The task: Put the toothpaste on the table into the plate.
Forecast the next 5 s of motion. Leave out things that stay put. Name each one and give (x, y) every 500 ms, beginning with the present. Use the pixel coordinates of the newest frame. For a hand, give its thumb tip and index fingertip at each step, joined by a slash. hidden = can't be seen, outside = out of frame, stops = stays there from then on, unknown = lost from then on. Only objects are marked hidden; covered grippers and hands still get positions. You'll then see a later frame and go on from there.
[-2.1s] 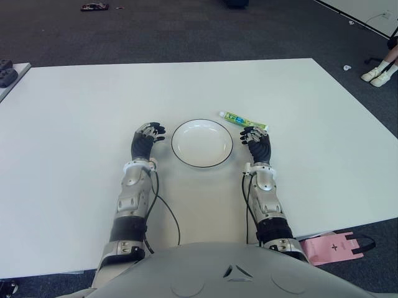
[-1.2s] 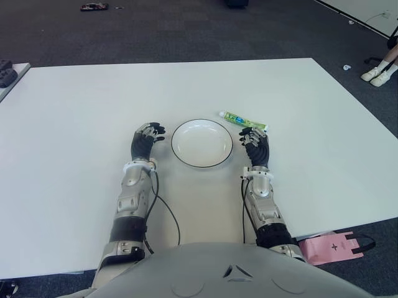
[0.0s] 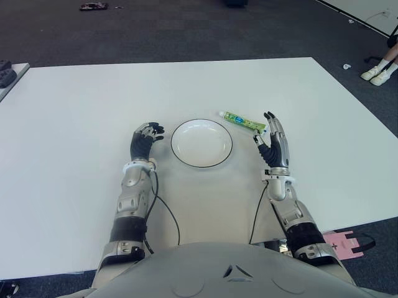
right robot hand: (256, 130)/(264, 114) (256, 127)/(262, 112) (251, 122)/(255, 109) (247, 118)/(249, 106) (243, 120)/(243, 108) (243, 124)/(241, 111) (243, 129)/(240, 115) (243, 131)/(240, 117) (243, 132)/(240, 118) (246, 129)/(242, 117) (248, 126)/(244, 115)

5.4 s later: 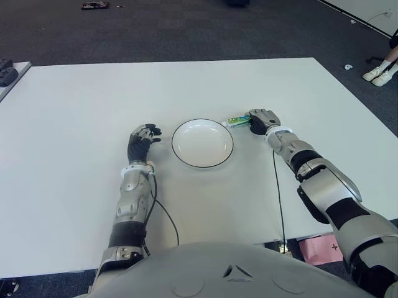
green toothpaste tube: (246, 121) (247, 121) (247, 121) (238, 118) (225, 112) (210, 109) (199, 123) (195, 134) (195, 149) stops
right robot hand: (250, 124)/(246, 114) (251, 122)/(247, 114) (251, 123)/(249, 115) (243, 120)/(241, 112) (228, 115)/(227, 105) (214, 113)/(211, 102) (205, 124)/(199, 115) (201, 134)/(194, 124) (199, 150)/(190, 126) (197, 155)/(187, 125) (197, 153)/(188, 122)

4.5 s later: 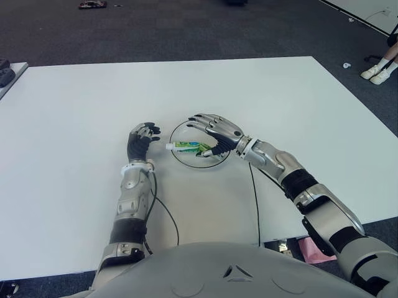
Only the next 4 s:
right robot hand: (197, 155)/(187, 125) (197, 153)/(188, 122) (206, 143)/(202, 113) (215, 133)/(217, 118) (231, 132)/(231, 128) (247, 131)/(244, 135) (251, 129)/(249, 134) (252, 129)/(251, 131) (252, 131)/(249, 127)

